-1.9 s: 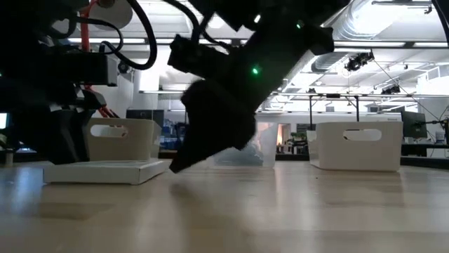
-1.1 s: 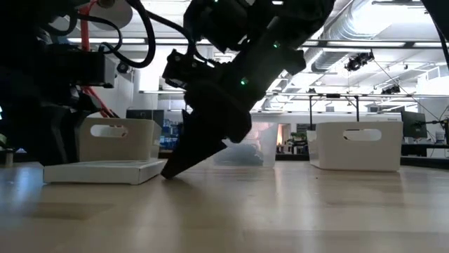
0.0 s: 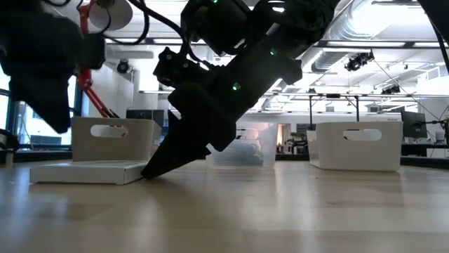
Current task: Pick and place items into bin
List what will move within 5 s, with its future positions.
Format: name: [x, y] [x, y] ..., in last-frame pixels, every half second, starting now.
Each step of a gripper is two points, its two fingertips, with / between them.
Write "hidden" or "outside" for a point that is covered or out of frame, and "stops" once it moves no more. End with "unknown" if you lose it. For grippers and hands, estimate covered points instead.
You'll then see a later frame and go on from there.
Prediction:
flat white card reader box: [94, 171] [94, 171] [94, 171] [94, 171] [95, 171] [97, 171] [98, 171] [100, 171] [103, 171] [105, 171] [107, 171]
robot's left gripper: [60, 118]/[62, 115] [53, 154]/[55, 148] [59, 155]/[61, 150] [58, 158]/[60, 153] [66, 160]/[68, 154] stops
robot's right gripper: [149, 183]/[153, 179] [148, 180]/[153, 176] [148, 171]/[152, 168] [137, 159]/[141, 157] [132, 157]/[137, 156] [135, 179]/[140, 177] [136, 169]/[141, 167] [134, 162]/[139, 161] [138, 158]/[143, 157] [132, 149]/[137, 149] [141, 160]/[145, 158]

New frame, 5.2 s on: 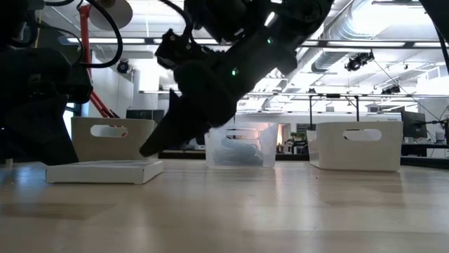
flat white card reader box: [107, 171] [107, 171] [107, 171] [107, 171] [106, 171] [103, 171] [100, 171] [101, 170] [101, 167] [101, 158] [101, 149]
robot's left gripper: [67, 159]/[69, 153] [67, 159]/[69, 153] [67, 159]/[69, 153] [70, 155]/[73, 148] [70, 156]/[74, 148] [67, 155]/[70, 147] [56, 164]/[61, 150] [73, 164]/[93, 129] [82, 160]/[102, 123] [101, 145]/[120, 101] [103, 140]/[116, 111]
robot's right gripper: [141, 153]/[145, 151] [152, 158]/[156, 157] [149, 154]/[153, 153] [146, 153]/[150, 153] [145, 163]/[149, 162] [145, 174]/[150, 172] [152, 182]/[156, 179] [150, 179]/[154, 177] [153, 183]/[157, 181] [152, 182]/[156, 180] [143, 170]/[147, 169]

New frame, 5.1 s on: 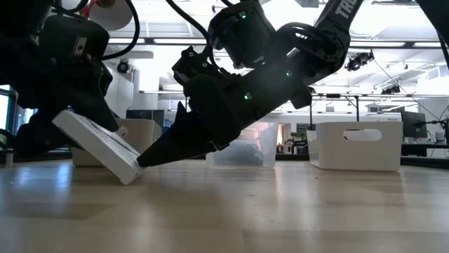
flat white card reader box: [101, 147] [95, 149] [102, 142] [123, 107] [133, 28] [122, 37] [119, 66] [118, 94] [117, 121] [114, 133] [111, 140]
robot's left gripper: [103, 139]/[113, 117] [105, 133]/[108, 125] [110, 124]/[111, 119] [127, 93]/[127, 88] outside [122, 15]/[122, 13] [112, 58]/[112, 57] [118, 89]/[119, 88] [118, 113]/[119, 112] [112, 121]/[117, 118] [110, 125]/[123, 116]
robot's right gripper: [142, 169]/[147, 168] [141, 167]/[146, 166] [152, 128]/[156, 128] [187, 71]/[188, 72] [225, 51]/[226, 52] [233, 59]/[233, 60] [234, 57]/[234, 58] [244, 53]/[244, 52] [269, 51]/[267, 47] [280, 57]/[279, 53] [279, 57]/[278, 52]

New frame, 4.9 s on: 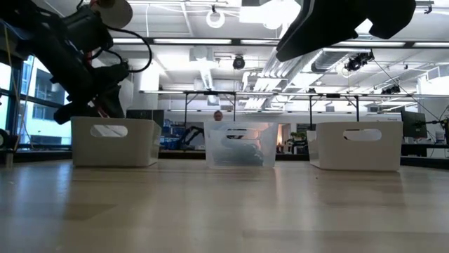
robot's left gripper: [109, 126]/[121, 117] [117, 117]/[130, 107] [129, 107]/[138, 95] [161, 1]/outside outside outside outside outside outside outside [105, 14]/[85, 8]
robot's right gripper: [280, 57]/[278, 52] [280, 57]/[278, 52] [280, 52]/[279, 47] outside outside outside/[363, 1] outside/[387, 4] [396, 1]/[380, 13] [391, 8]/[374, 20] [382, 10]/[367, 20] [380, 14]/[366, 25]

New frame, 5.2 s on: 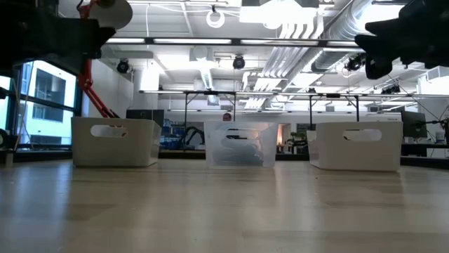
robot's left gripper: [110, 17]/[94, 10] [110, 18]/[93, 10] [113, 38]/[100, 37] [120, 51]/[114, 48] [117, 47]/[105, 42] [119, 55]/[107, 51] [116, 36]/[101, 28] [113, 38]/[100, 32] [110, 37]/[95, 34] [105, 34]/[85, 30] [105, 34]/[85, 30]
robot's right gripper: [367, 25]/[356, 35] [359, 33]/[351, 43] [362, 35]/[353, 45] [358, 43]/[350, 53] [353, 58]/[347, 67] stops

